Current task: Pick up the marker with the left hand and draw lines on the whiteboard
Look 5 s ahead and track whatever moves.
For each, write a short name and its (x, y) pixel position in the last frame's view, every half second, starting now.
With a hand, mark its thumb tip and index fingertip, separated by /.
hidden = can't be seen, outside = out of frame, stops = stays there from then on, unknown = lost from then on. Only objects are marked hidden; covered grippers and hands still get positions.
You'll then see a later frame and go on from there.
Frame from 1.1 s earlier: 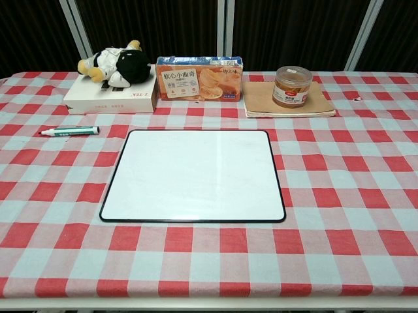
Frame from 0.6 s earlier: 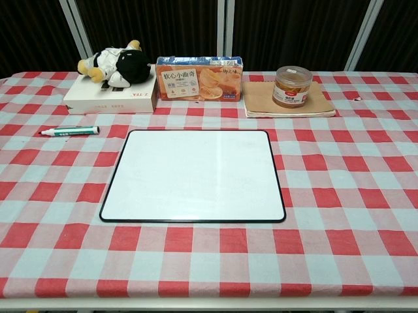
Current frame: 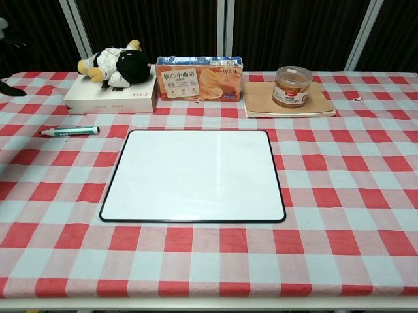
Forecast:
green and white marker: (70, 132) (70, 132) (70, 132) (70, 132) (68, 133) (82, 126) (115, 121) (153, 123) (158, 139) (175, 142) (183, 140)
left robot hand: (25, 94)/(27, 46) (60, 116)/(67, 103) (72, 134)/(79, 122) (78, 136)/(82, 127) (78, 137)/(79, 128) (89, 130)/(89, 120) (118, 125)/(118, 114) (155, 126)/(154, 114) (160, 142)/(160, 129) (177, 146)/(176, 133) (185, 143)/(185, 131)

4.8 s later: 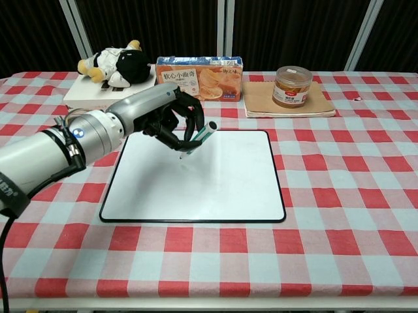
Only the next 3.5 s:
green and white marker: (199, 140) (161, 141) (183, 151) (201, 144) (161, 153) (178, 160) (215, 155) (139, 116)
left robot hand: (201, 143)/(200, 130) (162, 143)/(162, 131) (185, 154)/(185, 142) (203, 148)/(203, 136) (163, 156)/(163, 144) (181, 164)/(181, 152) (218, 159)/(218, 148) (144, 121)/(145, 109)

